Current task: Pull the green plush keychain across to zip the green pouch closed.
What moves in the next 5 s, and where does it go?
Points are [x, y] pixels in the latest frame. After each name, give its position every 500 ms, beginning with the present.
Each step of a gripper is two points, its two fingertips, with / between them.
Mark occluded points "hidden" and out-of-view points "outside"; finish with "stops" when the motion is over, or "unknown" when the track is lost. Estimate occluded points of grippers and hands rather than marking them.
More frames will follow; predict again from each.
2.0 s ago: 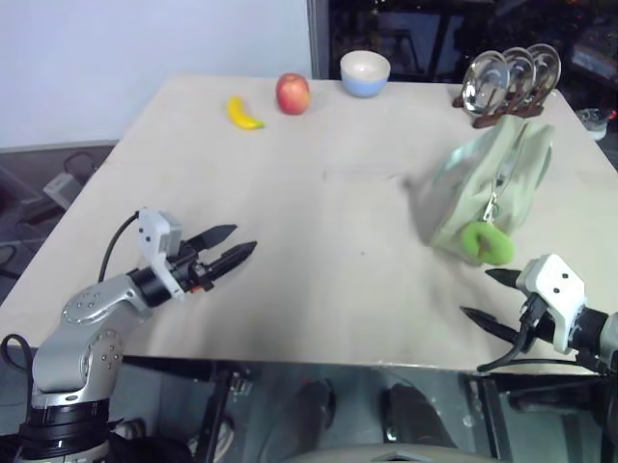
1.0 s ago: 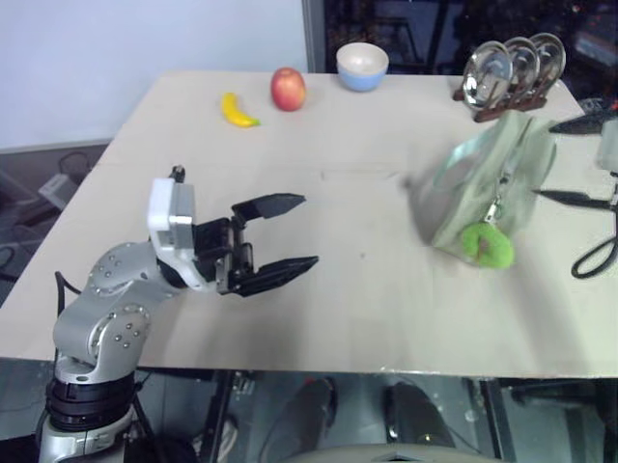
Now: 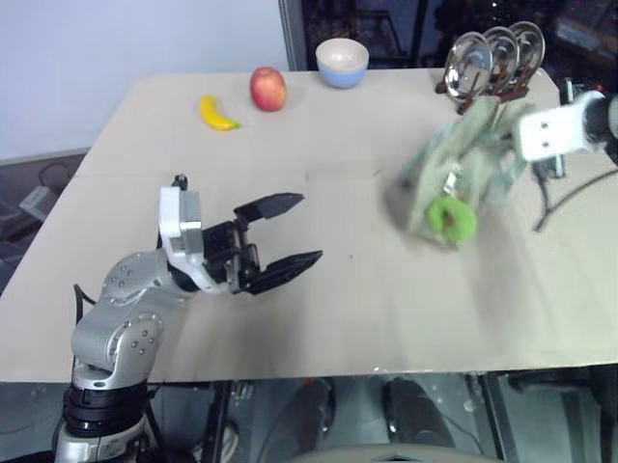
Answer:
green zippered pouch: [465, 170] [365, 172] [355, 183] [363, 176] [352, 177] [340, 179] [337, 180] [335, 182] [319, 184] [301, 185] [306, 184]
green plush keychain: [451, 218] [297, 186] [287, 213] [292, 184] [278, 179] [264, 173] [257, 171] [252, 170] [244, 156] [256, 142] [274, 135]
left gripper: [304, 196]/[323, 253] [294, 178]/[320, 227] [280, 190]/[307, 236] [250, 200]/[282, 236] [234, 189]/[267, 219] [218, 179]/[253, 202] [223, 169]/[250, 185] [242, 168]/[252, 176] [213, 158]/[224, 171] [195, 160]/[212, 183] [201, 197]/[222, 221]
right gripper: [486, 141]/[488, 150] [375, 154]/[376, 164] [381, 133]/[382, 166] [380, 150]/[382, 162] [362, 153]/[364, 166] [344, 157]/[346, 169] [337, 160]/[340, 172] [332, 162]/[335, 173] [319, 162]/[322, 174] [304, 161]/[307, 172] [307, 160]/[310, 171]

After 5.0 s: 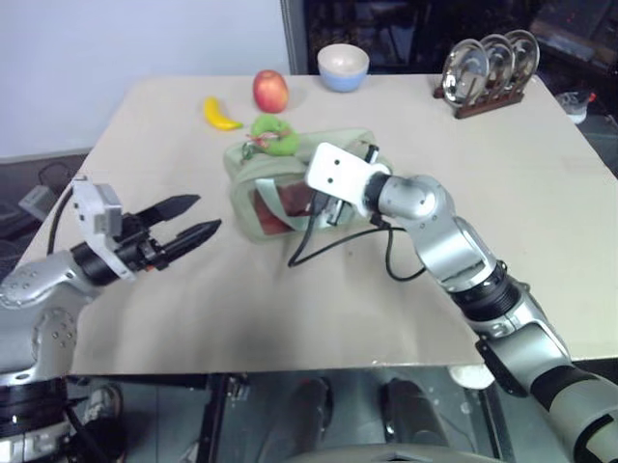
green zippered pouch: [306, 184] [300, 185] [300, 185] [298, 184] [295, 182] [293, 182] [287, 182] [283, 184] [289, 184] stops
green plush keychain: [274, 135] [267, 137] [265, 137] [261, 125] [257, 114] [267, 93] [338, 122] [397, 157] [397, 174] [386, 200] [383, 201]
left gripper: [201, 197]/[222, 221] [221, 193]/[248, 211] [233, 201]/[241, 202] [230, 199]/[238, 200] [227, 198]/[234, 199] [223, 196]/[230, 197] [216, 196]/[223, 197] [211, 198]/[217, 198] [217, 193]/[223, 193] [214, 191]/[239, 205] [193, 234]/[230, 258]
right gripper: [307, 160]/[310, 171] [302, 162]/[305, 173] [310, 110]/[295, 143] [291, 108]/[282, 131] [271, 106]/[268, 120] [269, 92]/[270, 98] [340, 120]/[338, 126] [400, 157]/[394, 161] [400, 176]/[394, 180] [406, 189]/[391, 205] [443, 206]/[417, 245]

